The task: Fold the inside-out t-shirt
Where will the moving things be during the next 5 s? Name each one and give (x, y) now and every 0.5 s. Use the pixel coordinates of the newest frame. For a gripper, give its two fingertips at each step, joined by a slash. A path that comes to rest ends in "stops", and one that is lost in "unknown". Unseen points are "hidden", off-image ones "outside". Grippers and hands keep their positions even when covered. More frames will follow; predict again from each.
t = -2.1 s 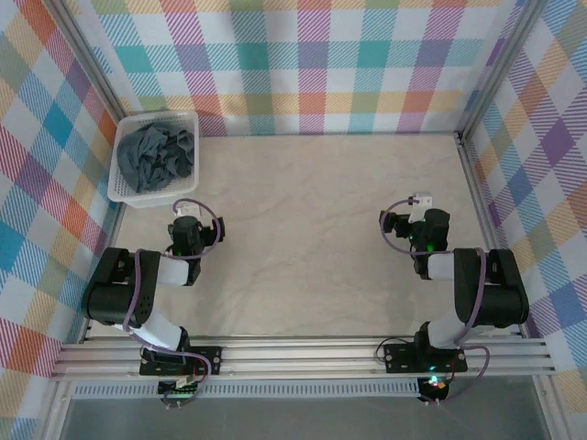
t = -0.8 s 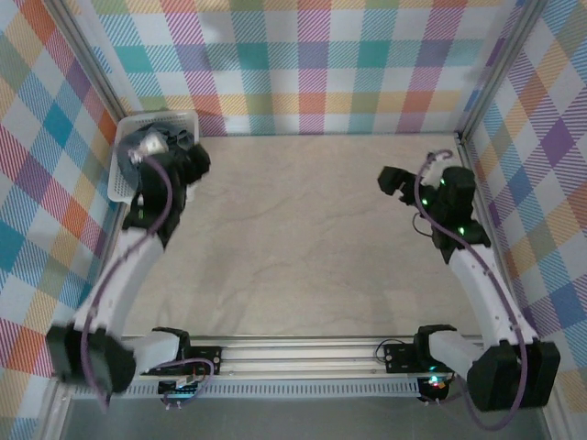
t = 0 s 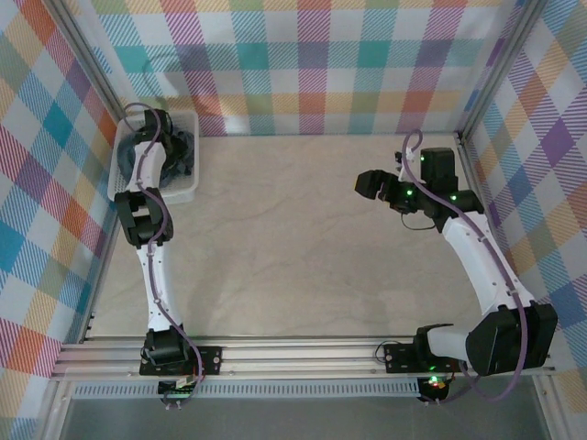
grey-blue t-shirt: (154, 156) (188, 127) (233, 143) (273, 202) (312, 255) (334, 243) (341, 240) (328, 239) (307, 237) (304, 225) (297, 193)
robot's left gripper: (177, 158)/(179, 156) (175, 36)/(175, 35) (252, 98)/(252, 98) (245, 185)/(264, 177) (268, 276)/(276, 274) (300, 239)/(309, 237) (310, 291)/(326, 298) (281, 272)/(281, 272) (238, 250)/(238, 250) (235, 230)/(235, 230) (141, 133)/(141, 133)
robot's right gripper: (356, 185)/(378, 195) (360, 181)/(383, 189) (362, 188)/(386, 198) (351, 226)/(376, 235) (358, 258)/(358, 258) (376, 212)/(397, 219) (417, 228)/(440, 250) (421, 222)/(441, 243) (376, 250)/(395, 264) (392, 242)/(392, 243) (462, 141)/(462, 141)

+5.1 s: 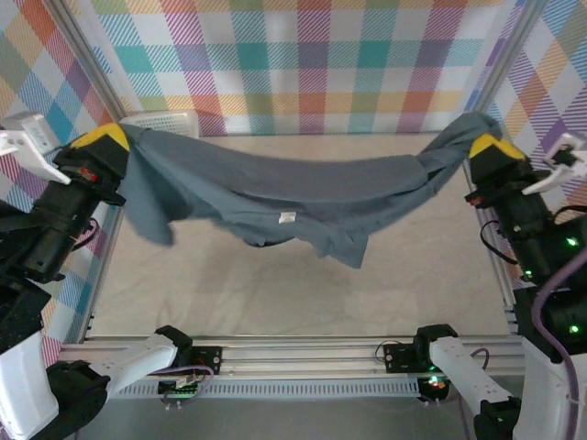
grey-blue t-shirt: (295, 186) (317, 242) (338, 259) (339, 257) (339, 256) (339, 254) (339, 251) (338, 250) (328, 235) (329, 234) (330, 229)
robot's left gripper: (122, 124)/(123, 124) (232, 109)/(232, 109) (239, 155)/(260, 150) (269, 226)/(295, 228) (262, 220)/(291, 222) (264, 221)/(293, 223) (300, 232)/(327, 242) (289, 221)/(290, 221) (259, 195)/(274, 192) (334, 267)/(349, 284) (340, 280)/(354, 302)
robot's right gripper: (481, 132)/(482, 132) (436, 105)/(436, 106) (386, 166)/(402, 175) (315, 205)/(332, 199) (316, 199)/(316, 199) (328, 120)/(348, 115) (377, 220)/(397, 230) (367, 223)/(367, 223) (368, 202)/(378, 208) (386, 252)/(394, 257) (390, 226)/(401, 235)

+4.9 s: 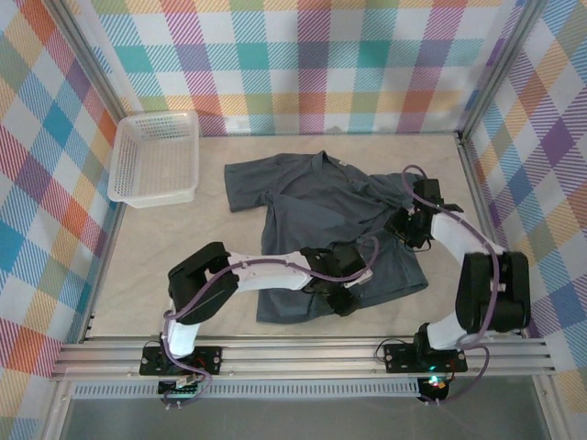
grey-blue t-shirt: (330, 229) (330, 229) (327, 227) (325, 226) (325, 226) (326, 223) (327, 220) (335, 217) (327, 213) (323, 207) (323, 218)
robot's left gripper: (336, 284)/(349, 306) (342, 279)/(342, 279) (337, 231)/(337, 231) (320, 235)/(333, 243) (316, 251)/(342, 267) (326, 222)/(327, 222) (328, 218)/(328, 218) (345, 193)/(345, 193) (350, 177)/(351, 177) (373, 157)/(374, 157) (364, 159)/(365, 159)
robot's right gripper: (389, 229)/(400, 236) (390, 227)/(404, 238) (349, 263)/(371, 252) (356, 225)/(357, 225) (358, 219)/(359, 219) (359, 222)/(371, 218) (324, 247)/(324, 246) (337, 194)/(337, 193) (318, 203)/(318, 203) (316, 196)/(326, 199) (308, 217)/(331, 212)

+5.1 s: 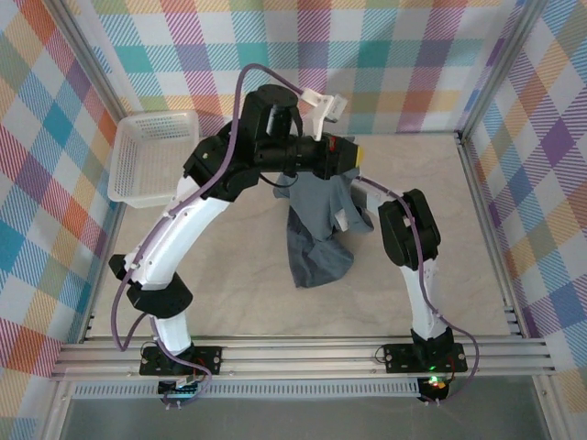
grey-blue t-shirt: (323, 220) (327, 224) (327, 192) (339, 189) (336, 193) (324, 193) (328, 233) (325, 236) (322, 238) stops
robot's left gripper: (362, 155)/(363, 155) (285, 131)/(286, 131) (253, 221)/(264, 217) (309, 168)/(329, 181) (334, 174)/(334, 174) (288, 118)/(288, 118) (244, 184)/(261, 178) (298, 198)/(321, 198) (297, 178)/(297, 177) (299, 170)/(299, 170) (295, 165)/(295, 165)
robot's right gripper: (309, 218)/(331, 212) (320, 230)/(320, 230) (338, 175)/(338, 176) (335, 176)/(335, 176) (334, 185)/(334, 185) (324, 213)/(324, 213) (341, 173)/(342, 173) (331, 179)/(332, 179) (353, 181)/(355, 181) (340, 198)/(358, 188) (325, 197)/(325, 197)

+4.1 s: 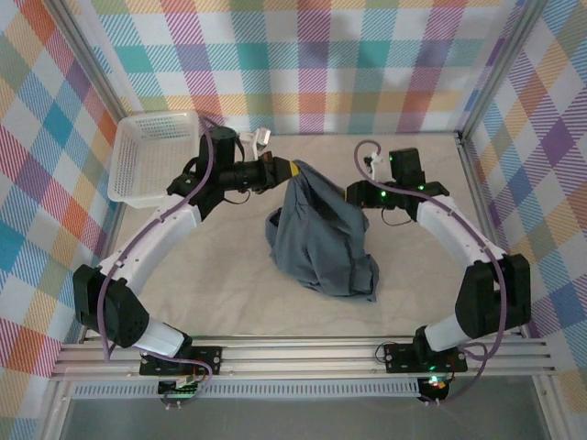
robot's left gripper: (296, 171)/(296, 171) (302, 166)/(302, 166) (285, 163)/(285, 163) (261, 194)/(280, 192) (299, 208)/(316, 214) (296, 187)/(313, 197) (307, 190)/(307, 190) (296, 176)/(296, 176) (298, 172)/(298, 172) (285, 171)/(287, 170) (266, 200)/(279, 198)
robot's right gripper: (347, 194)/(353, 194) (331, 197)/(348, 185) (323, 196)/(323, 196) (323, 185)/(323, 185) (321, 189)/(321, 189) (321, 193)/(321, 193) (321, 192)/(321, 192) (331, 189)/(338, 186) (311, 196)/(323, 187) (304, 189)/(304, 189) (308, 185)/(308, 185)

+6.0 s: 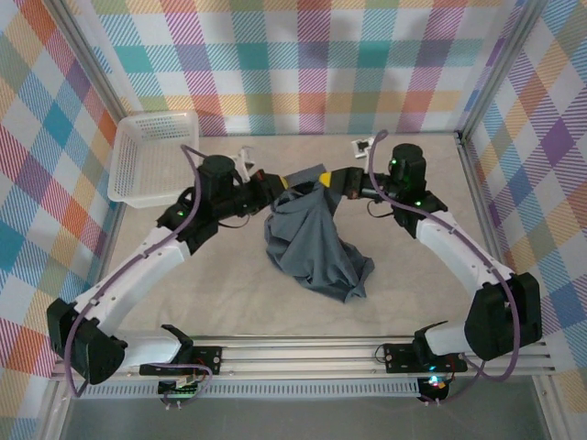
robot's left gripper: (285, 183)/(285, 183) (287, 175)/(287, 175) (287, 179)/(287, 179) (256, 186)/(260, 184) (262, 198)/(283, 207) (281, 179)/(295, 191) (297, 187)/(297, 188) (304, 189)/(304, 189) stops
robot's right gripper: (322, 178)/(322, 178) (318, 204)/(329, 194) (302, 194)/(313, 181) (306, 192)/(307, 192) (305, 197)/(305, 197) (305, 202)/(305, 201) (316, 189)/(317, 187) (323, 200)/(330, 197) (297, 212)/(317, 212) (348, 216)/(349, 216) (316, 218)/(319, 217)

